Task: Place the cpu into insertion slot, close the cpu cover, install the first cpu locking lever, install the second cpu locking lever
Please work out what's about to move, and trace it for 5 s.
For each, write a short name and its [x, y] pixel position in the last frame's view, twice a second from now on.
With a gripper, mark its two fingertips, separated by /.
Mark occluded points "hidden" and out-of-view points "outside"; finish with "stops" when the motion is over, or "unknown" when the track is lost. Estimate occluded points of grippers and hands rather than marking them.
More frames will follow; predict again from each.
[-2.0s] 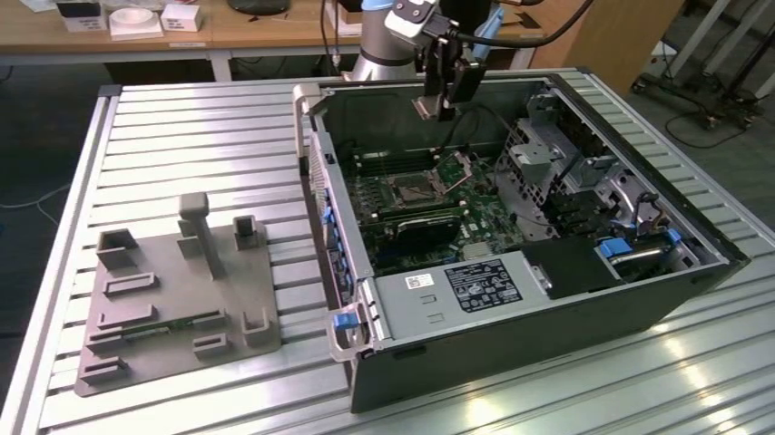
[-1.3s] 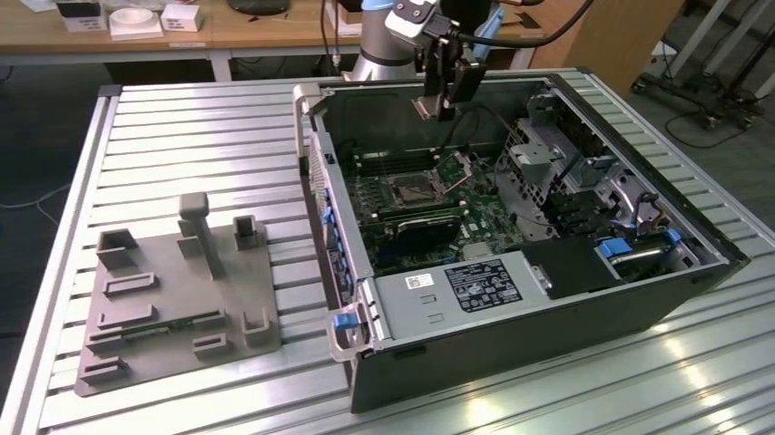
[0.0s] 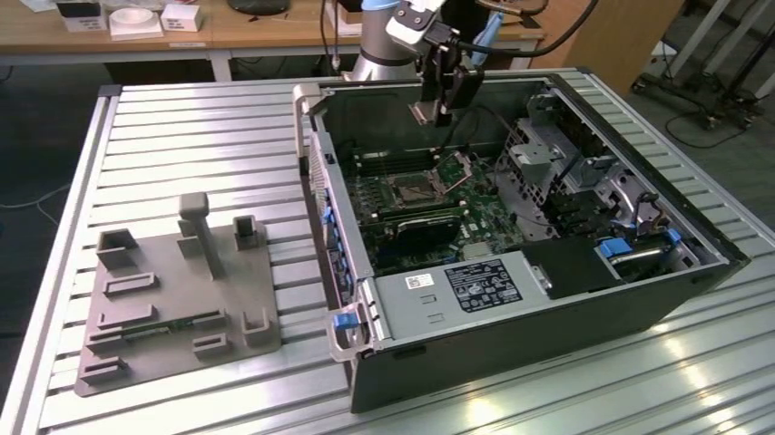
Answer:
square cpu chip: [426, 112] [425, 118] [425, 121] [425, 122] [425, 123] [425, 124] [425, 125] [425, 128] [425, 131] [423, 136] [422, 140]
gripper: [442, 133]/[430, 112] [440, 137]/[428, 117] [440, 141]/[428, 121] [440, 142]/[428, 122] [440, 142]/[428, 122] [440, 143]/[428, 122] [439, 144]/[428, 124] [439, 147]/[428, 127] [437, 151]/[428, 132] [435, 154]/[426, 134] [433, 157]/[424, 137]

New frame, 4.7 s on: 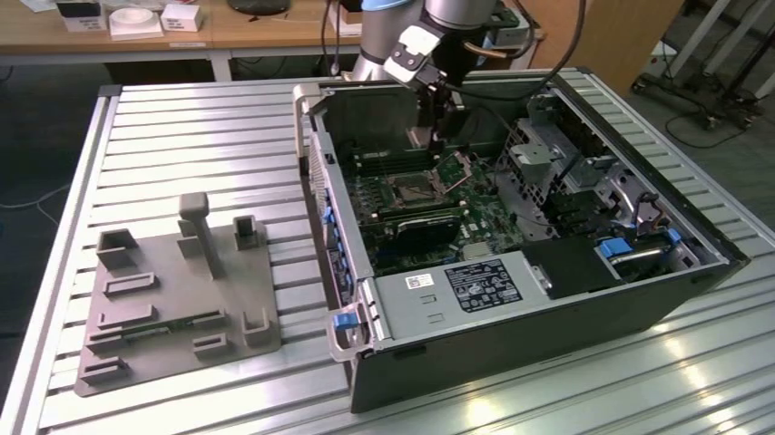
square cpu chip: [423, 138] [422, 142] [421, 145] [420, 149] [419, 153] [418, 156] [417, 161] [417, 166] stops
gripper: [434, 155]/[425, 135] [432, 158]/[423, 138] [431, 161]/[422, 142] [429, 165]/[421, 146] [429, 169]/[420, 150] [428, 173]/[419, 154] [427, 177]/[418, 158] [425, 181]/[416, 162] stops

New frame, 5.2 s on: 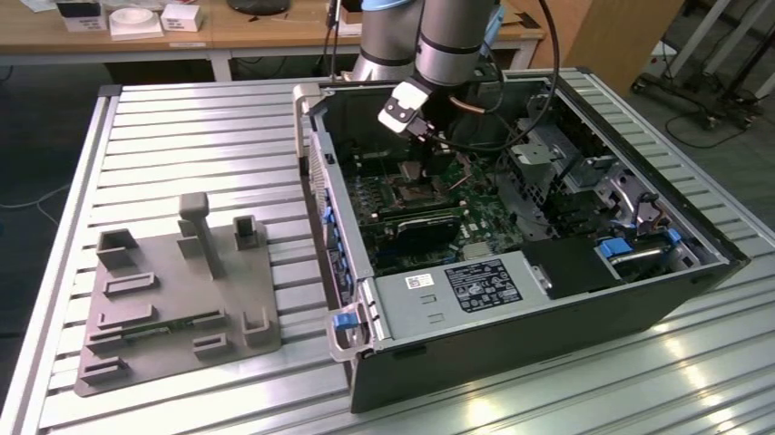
square cpu chip: [415, 170] [415, 171] [414, 172] [414, 174] [414, 178] [414, 182] stops

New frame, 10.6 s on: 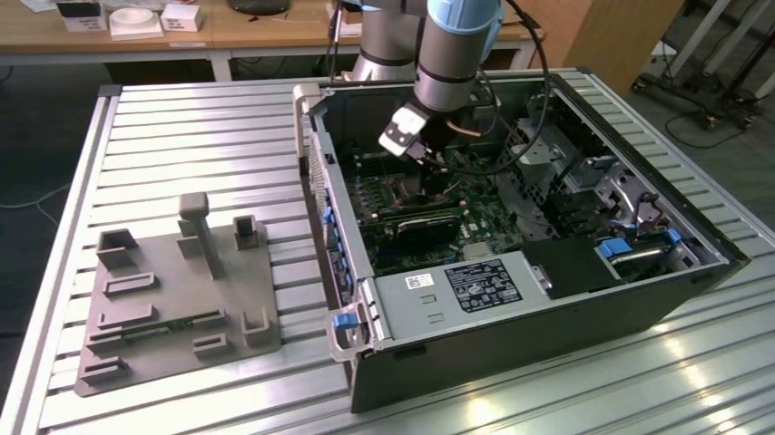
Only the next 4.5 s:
gripper: [423, 202]/[412, 178] [424, 199]/[413, 175] [424, 195]/[414, 172] [421, 189]/[417, 179] [420, 185]/[418, 182] stops

